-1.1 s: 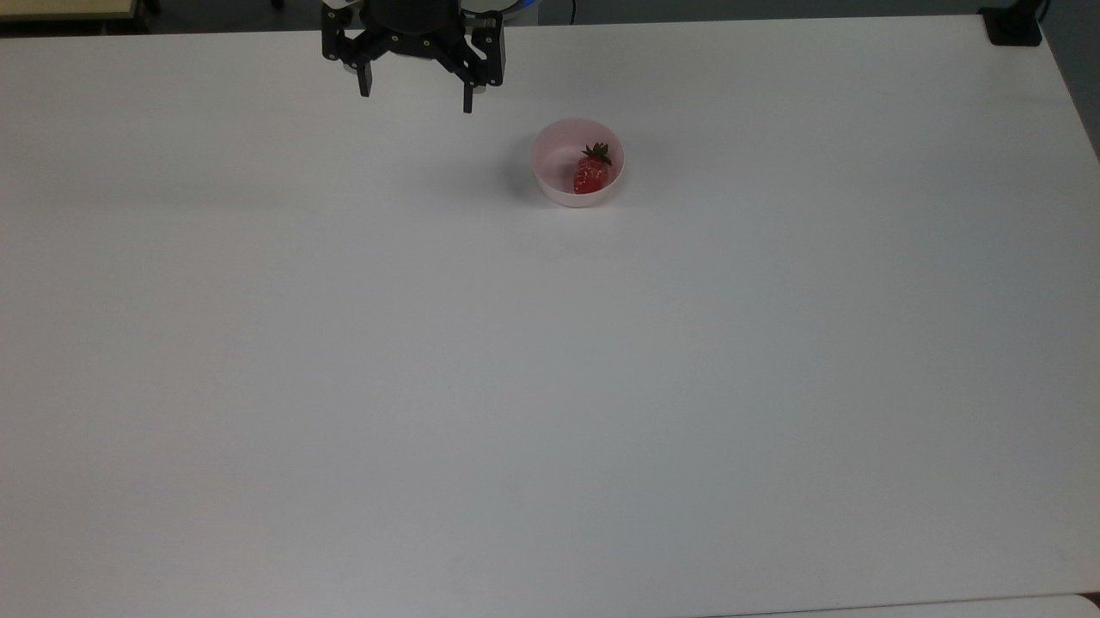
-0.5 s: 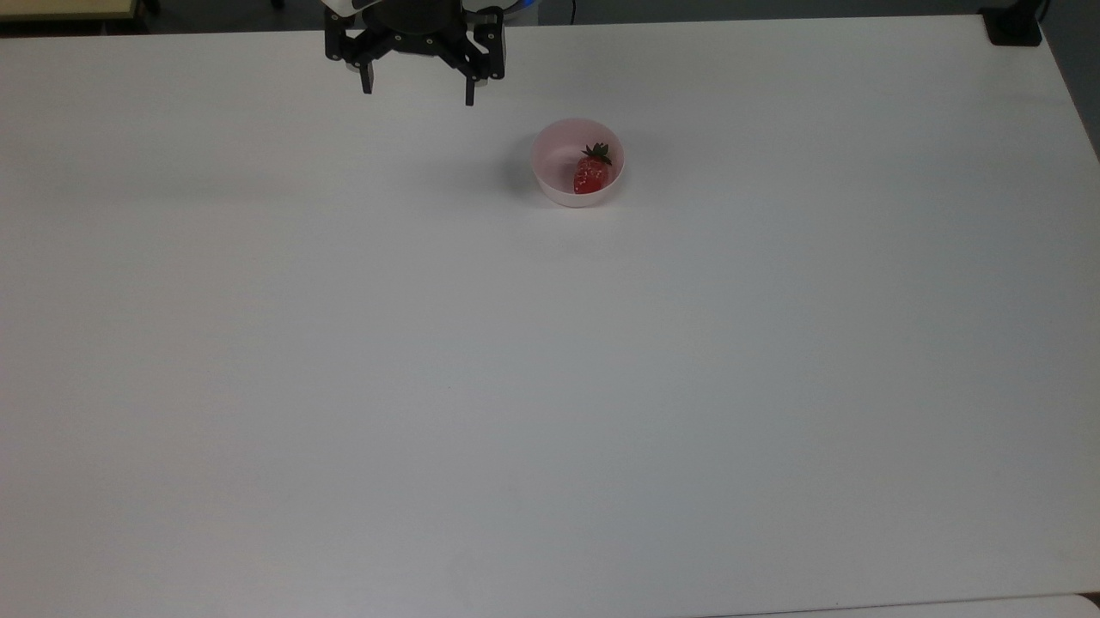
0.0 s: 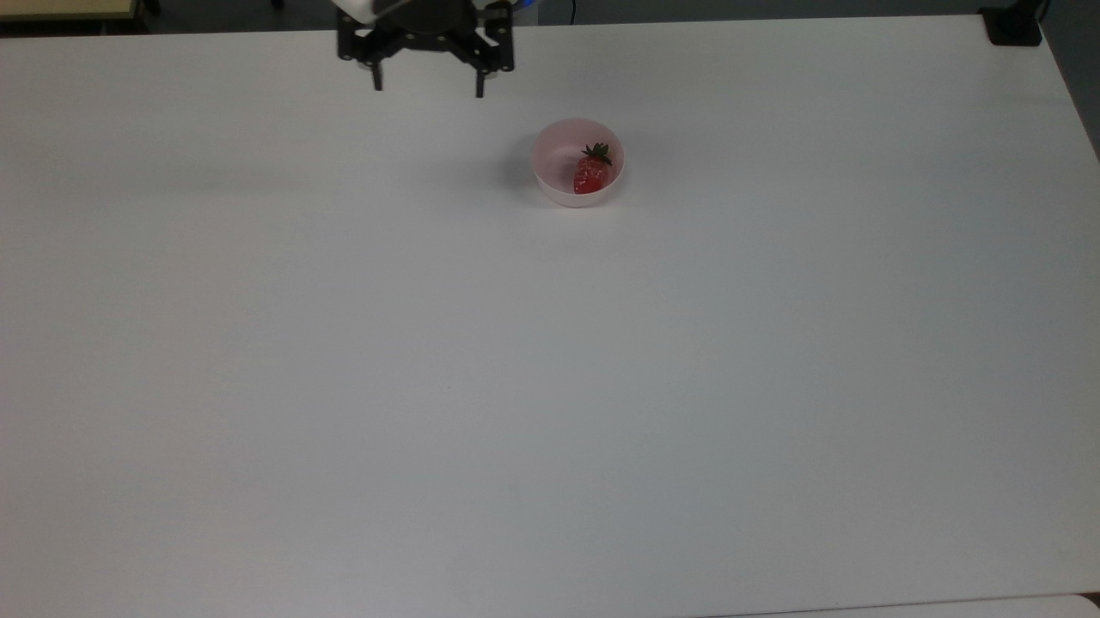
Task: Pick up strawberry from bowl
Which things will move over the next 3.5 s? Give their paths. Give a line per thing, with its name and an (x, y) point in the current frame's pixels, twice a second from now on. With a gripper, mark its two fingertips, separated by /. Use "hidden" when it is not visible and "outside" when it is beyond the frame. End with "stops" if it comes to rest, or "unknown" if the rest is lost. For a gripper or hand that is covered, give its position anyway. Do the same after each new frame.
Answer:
red strawberry: (593, 170) (593, 170) (597, 171) (603, 173) (597, 173) (561, 150) (428, 223) (401, 251)
gripper: (392, 103)/(484, 95) (515, 105)/(592, 84) (580, 153)/(639, 135) (609, 177)/(663, 164) (619, 177)/(649, 170) (586, 144)/(620, 134) (443, 246)/(476, 238) (413, 283)/(470, 274)

